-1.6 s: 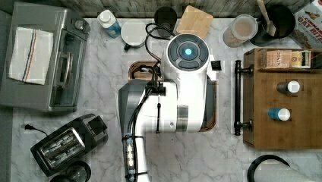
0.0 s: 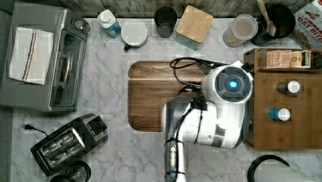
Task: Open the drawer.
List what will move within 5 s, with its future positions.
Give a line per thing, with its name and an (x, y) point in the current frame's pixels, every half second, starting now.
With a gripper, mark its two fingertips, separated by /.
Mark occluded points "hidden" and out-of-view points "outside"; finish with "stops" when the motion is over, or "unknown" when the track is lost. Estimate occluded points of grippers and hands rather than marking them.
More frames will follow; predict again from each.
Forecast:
wooden drawer with black handle: (281, 98) (281, 98) (281, 98) (281, 98) (281, 98) (281, 98) (281, 98) (280, 98) (278, 98) (265, 98) (246, 98)
gripper: (222, 92)/(197, 87) (252, 87)/(226, 83) (259, 92)/(235, 89) (253, 94)/(230, 91) (249, 94)/(227, 92) (248, 94)/(226, 93) (243, 93)/(222, 92) (242, 95)/(221, 94) (239, 95)/(219, 92) (225, 94)/(206, 92) (204, 93)/(184, 89)

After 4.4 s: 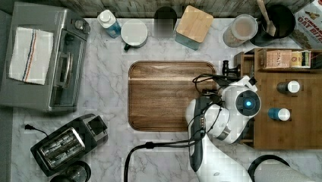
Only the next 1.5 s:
wooden drawer with black handle: (269, 98) (249, 98) (231, 98) (230, 98)
gripper: (229, 94)/(209, 92) (209, 93)/(189, 89) (191, 93)/(172, 89) (190, 93)/(170, 90)

